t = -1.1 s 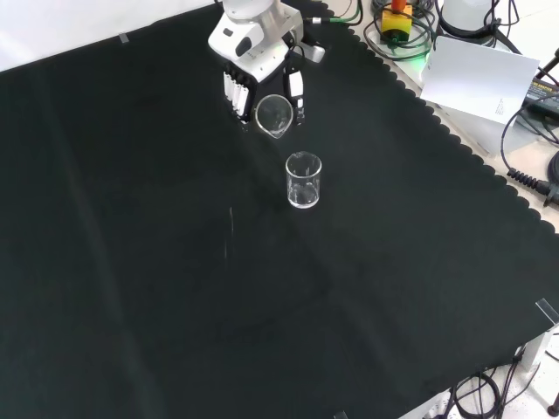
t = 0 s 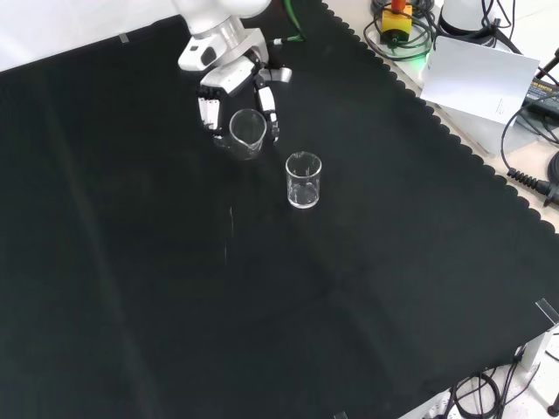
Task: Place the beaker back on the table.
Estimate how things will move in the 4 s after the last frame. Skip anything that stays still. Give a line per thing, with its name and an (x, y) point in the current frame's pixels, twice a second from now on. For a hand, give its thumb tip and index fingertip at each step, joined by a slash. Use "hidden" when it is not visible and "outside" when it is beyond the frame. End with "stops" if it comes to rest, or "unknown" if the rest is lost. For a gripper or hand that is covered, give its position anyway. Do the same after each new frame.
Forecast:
clear glass beaker: (247, 134) (243, 153) (239, 172) (235, 175) (231, 176) stops
robot hand: (275, 141)/(223, 146) (271, 157)/(221, 165) (267, 172)/(219, 184) (263, 177)/(216, 187) (259, 179)/(212, 187) (259, 179)/(211, 187) (259, 178)/(209, 187) (261, 168)/(199, 180) (262, 152)/(188, 161)

